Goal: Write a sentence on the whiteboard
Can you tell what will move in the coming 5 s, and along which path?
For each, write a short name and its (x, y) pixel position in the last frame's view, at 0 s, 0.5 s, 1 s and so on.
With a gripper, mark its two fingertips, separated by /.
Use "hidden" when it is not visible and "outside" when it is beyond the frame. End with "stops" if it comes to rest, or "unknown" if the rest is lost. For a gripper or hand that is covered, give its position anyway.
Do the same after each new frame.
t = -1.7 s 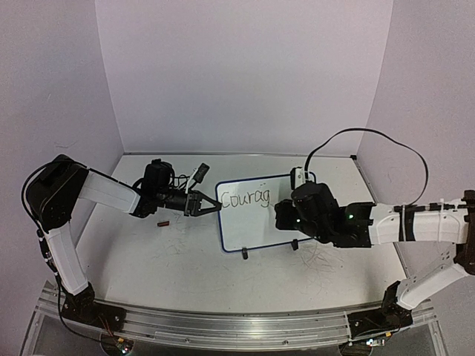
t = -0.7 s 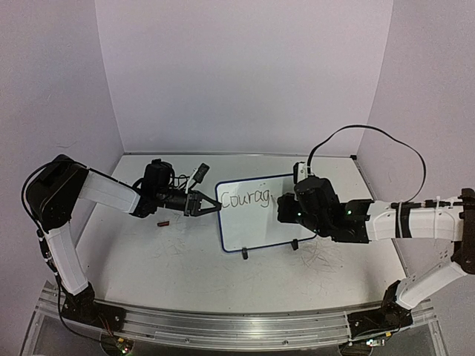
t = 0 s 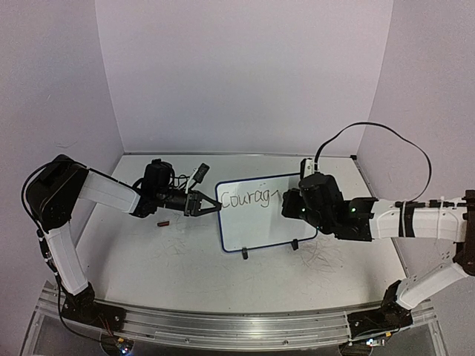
white marker pen: (286, 198) (285, 198) (283, 199) (283, 203) (286, 205) (293, 201) (302, 195) (304, 197) (306, 198) (308, 199) (305, 201)
robot's right gripper: (286, 195)/(288, 196) (284, 195)/(286, 195) (281, 196)/(283, 197) (281, 201)/(283, 202) (286, 203)/(288, 203) (293, 195)/(295, 195) (299, 193)/(301, 192) (300, 194)/(302, 194) (304, 197)/(306, 196) stops

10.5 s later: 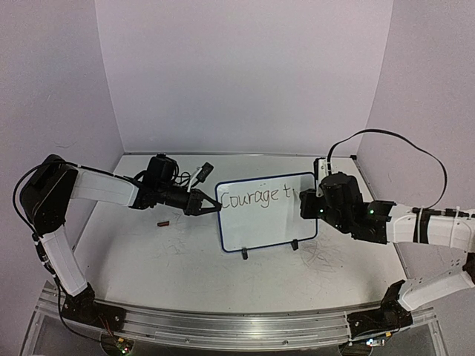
white marker pen: (304, 197) (303, 199) (305, 202) (306, 201) (306, 199) (304, 197) (303, 197) (312, 194) (271, 219) (243, 223) (243, 223)
robot's right gripper: (302, 194)/(304, 194) (301, 196)/(303, 196) (303, 200)/(305, 200) (306, 199)/(308, 199) (305, 197)/(307, 197) (303, 194)/(305, 194) (302, 195)/(304, 195) (305, 192)/(307, 192) (274, 220)/(275, 219) (240, 221)/(242, 220) (241, 221)/(243, 221)

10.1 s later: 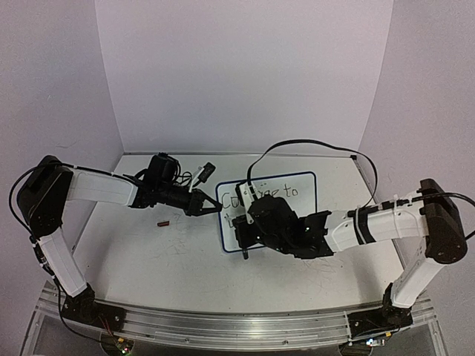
white marker pen: (237, 223) (238, 226) (243, 225) (248, 224) (246, 225) (246, 226) (248, 231) (248, 231) (248, 228) (248, 225) (250, 223)
robot's right gripper: (234, 221)/(236, 221) (236, 224)/(238, 223) (244, 222)/(246, 221) (246, 223)/(248, 222) (243, 221)/(245, 221) (245, 224)/(247, 223) (246, 229)/(248, 229) (246, 229)/(248, 229) (246, 225)/(248, 224) (246, 223)/(249, 223) (250, 220)/(252, 220)

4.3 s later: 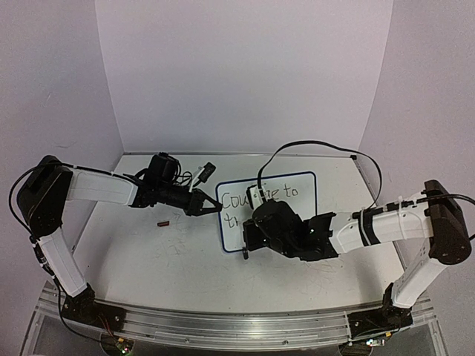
white marker pen: (247, 226) (249, 224) (253, 223) (252, 222) (253, 225) (254, 227) (255, 226) (255, 224) (255, 221) (255, 219) (255, 217)
robot's right gripper: (246, 224)/(248, 223) (247, 223)/(249, 222) (253, 220)/(255, 220) (250, 219)/(252, 219) (251, 220)/(253, 220) (253, 227)/(255, 227) (254, 226)/(257, 225) (254, 221)/(257, 220) (254, 219)/(256, 218) (255, 217)/(257, 217) (254, 214)/(256, 214)

